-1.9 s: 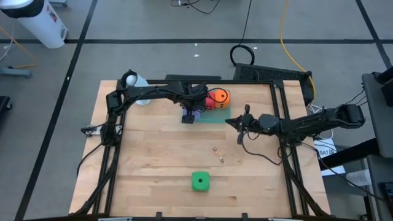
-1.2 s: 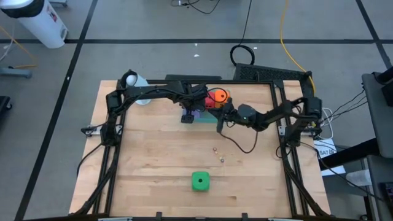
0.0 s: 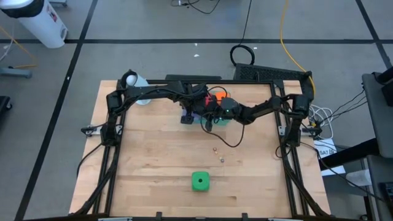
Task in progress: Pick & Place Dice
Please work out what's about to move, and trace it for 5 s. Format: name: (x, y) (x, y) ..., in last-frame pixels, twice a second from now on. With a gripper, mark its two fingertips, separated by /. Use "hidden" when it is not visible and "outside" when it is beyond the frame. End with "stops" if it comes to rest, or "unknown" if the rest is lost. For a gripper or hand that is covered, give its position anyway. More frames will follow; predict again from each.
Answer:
robot's right gripper: (195, 111)/(195, 111) (197, 113)/(197, 113) (197, 113)/(197, 113) (198, 110)/(198, 110) (197, 110)/(197, 110) (198, 112)/(198, 112) (199, 115)/(199, 115) (200, 115)/(200, 115) (205, 115)/(205, 115) (202, 114)/(202, 114) (200, 110)/(200, 110)

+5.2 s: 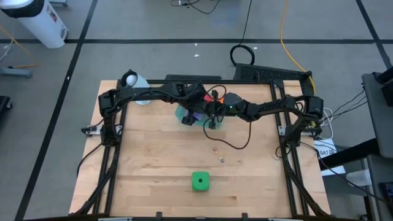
purple foam die: (194, 112) (194, 113) (194, 113) (193, 111) (192, 109) (193, 112) (193, 112) (193, 112) (191, 110) (190, 105) (189, 102)
robot's left gripper: (204, 105)/(199, 120) (203, 106)/(198, 120) (203, 108)/(196, 122) (201, 105)/(194, 119) (200, 103)/(194, 117) (202, 109)/(195, 122) (200, 107)/(193, 120) (201, 107)/(192, 120) (197, 106)/(189, 119) (198, 102)/(189, 114) (197, 101)/(189, 112)
robot's right gripper: (197, 109)/(197, 109) (197, 110)/(197, 110) (199, 113)/(199, 113) (201, 113)/(201, 113) (199, 110)/(199, 110) (197, 109)/(197, 109) (196, 110)/(196, 110) (197, 112)/(197, 112) (200, 111)/(200, 110) (198, 103)/(198, 103) (203, 93)/(203, 93)

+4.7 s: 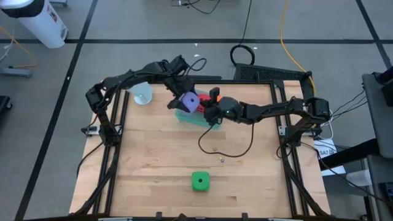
robot's right gripper: (199, 100)/(199, 100) (200, 96)/(200, 96) (193, 103)/(193, 103) (196, 103)/(196, 103) (196, 107)/(196, 107) (198, 111)/(198, 111) (200, 110)/(200, 110) (201, 112)/(201, 112) (203, 111)/(203, 111) stops

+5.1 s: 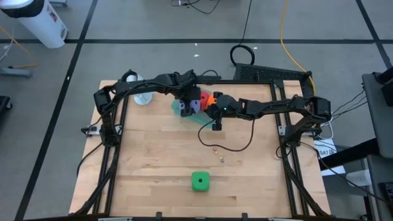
purple foam die: (191, 106) (194, 112) (193, 112) (187, 108) (186, 108) (189, 117) (191, 125) stops
purple foam die: hidden hidden hidden hidden hidden (193, 104) (197, 111) stops
red foam die: (201, 101) (202, 102) (201, 102) (200, 101) (201, 102) (205, 110) (208, 119) stops
orange foam die: (214, 104) (214, 106) (213, 107) (213, 105) (215, 105) (218, 114) (221, 125) (220, 125) (219, 125) (220, 126) (223, 130)
teal tray: (197, 108) (197, 109) (196, 109) (196, 109) (198, 109) (201, 117) (203, 125) stops
robot's left gripper: (196, 99)/(196, 113) (201, 108)/(195, 122) (202, 109)/(194, 122) (191, 101)/(188, 114) (190, 102)/(187, 116) (193, 116)/(190, 129) (196, 125)/(191, 138) (194, 118)/(187, 131) (197, 121)/(190, 135) (197, 121)/(190, 134) (197, 126)/(188, 138)
robot's right gripper: (204, 110)/(204, 110) (199, 111)/(199, 111) (200, 113)/(200, 113) (204, 118)/(204, 118) (213, 125)/(213, 125) (218, 128)/(218, 128) (218, 129)/(218, 129) (216, 128)/(216, 128) (204, 125)/(204, 125) (193, 120)/(193, 120) (195, 122)/(195, 122)

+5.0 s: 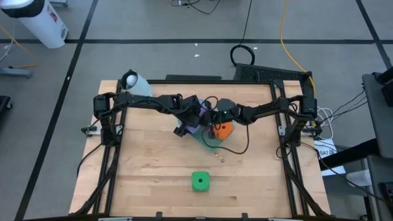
purple foam die: (192, 124) (191, 124) (190, 124) (191, 124) (192, 123) (192, 123) (194, 131) (196, 137) stops
purple foam die: (198, 109) (198, 109) (197, 109) (196, 109) (196, 109) (196, 109) (195, 114) stops
tiny pink die: (216, 152) (216, 152) (216, 152) (216, 152) (216, 152) (216, 152) (232, 159) (244, 165) stops
robot's left gripper: (197, 126)/(188, 138) (196, 123)/(187, 135) (196, 121)/(188, 134) (200, 120)/(191, 134) (201, 115)/(193, 130) (201, 113)/(194, 127) (206, 102)/(199, 118) (198, 99)/(194, 115) (182, 110)/(183, 126) (171, 114)/(178, 127) (169, 111)/(175, 118)
robot's right gripper: (195, 122)/(195, 122) (197, 123)/(197, 123) (197, 123)/(197, 123) (197, 124)/(197, 124) (198, 126)/(198, 126) (199, 126)/(199, 126) (200, 128)/(200, 128) (199, 126)/(199, 126) (203, 121)/(203, 121) (217, 145)/(217, 145) (218, 149)/(218, 149)

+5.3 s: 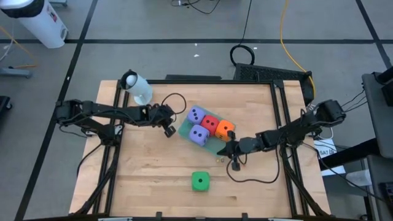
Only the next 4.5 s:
purple foam die: (199, 135) (199, 134) (202, 132) (205, 131) (205, 132) (205, 132) (205, 132) (207, 131) (209, 131) (214, 130)
red foam die: (209, 125) (209, 123) (208, 121) (208, 119) (208, 119) (209, 119) hidden (212, 117) (212, 117) (216, 114)
orange foam die: (225, 130) (223, 128) (224, 122) (224, 117) (224, 118) (224, 118) (224, 118) (226, 117) (227, 116) (230, 116)
teal tray: (206, 131) (206, 130) (207, 127) (208, 125) (208, 125) (208, 125) (208, 125) (210, 124) (211, 124) (213, 122)
robot's left gripper: (174, 120)/(174, 120) (180, 125)/(180, 125) (186, 133)/(186, 133) (182, 135)/(182, 135) (182, 129)/(182, 130) (199, 129)/(199, 130) (201, 128)/(201, 128) (204, 126)/(204, 126) (207, 132)/(207, 132) (212, 130)/(212, 130)
robot's right gripper: (217, 153)/(217, 153) (216, 156)/(216, 156) (219, 148)/(219, 148) (219, 145)/(219, 145) (222, 142)/(222, 142) (232, 138)/(232, 138) stops

